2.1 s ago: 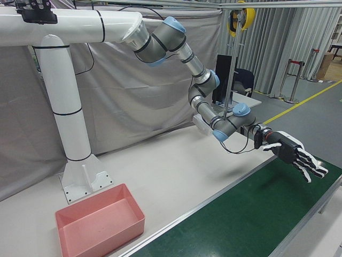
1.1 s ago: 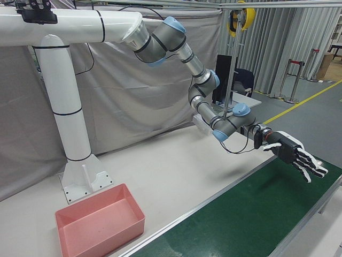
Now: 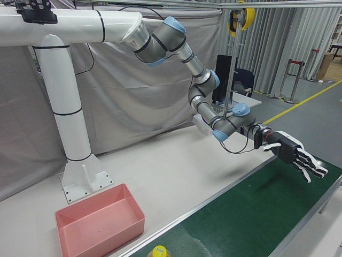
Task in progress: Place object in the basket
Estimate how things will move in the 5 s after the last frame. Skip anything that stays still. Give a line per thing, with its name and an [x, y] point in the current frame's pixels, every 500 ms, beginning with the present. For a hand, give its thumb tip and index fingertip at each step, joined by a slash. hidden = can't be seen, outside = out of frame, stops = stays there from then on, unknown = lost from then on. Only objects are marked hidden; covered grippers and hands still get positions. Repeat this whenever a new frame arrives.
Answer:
orange drink bottle with yellow cap: [159, 254] [171, 251] [182, 248] [193, 245] [201, 241] [209, 237] [217, 232] [225, 226] [232, 221] [240, 215] [246, 211]
five-fingered robot hand: [264, 149]/[328, 171] [265, 150]/[328, 172] [265, 151]/[328, 172] [263, 153]/[328, 176] [255, 160]/[324, 192] [246, 167]/[321, 207] [240, 173]/[316, 217] [237, 177]/[310, 222] [233, 181]/[305, 227] [232, 186]/[304, 233] [235, 191]/[293, 230]

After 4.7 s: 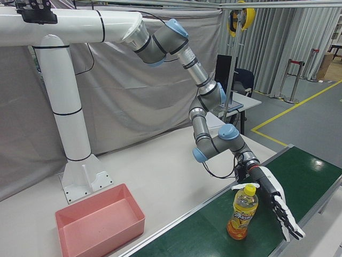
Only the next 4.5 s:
orange drink bottle with yellow cap: [243, 213] [248, 209] [253, 204] [240, 200] [211, 195] [163, 192] [117, 189] [102, 204] [87, 219] [76, 223]
five-fingered robot hand: [232, 188]/[305, 236] [237, 193]/[284, 226] [241, 198]/[264, 216] [228, 198]/[237, 209] [197, 191]/[205, 205] [154, 183]/[155, 202] [112, 176]/[106, 199] [96, 178]/[86, 207] [82, 180]/[69, 214] [89, 176]/[79, 213]

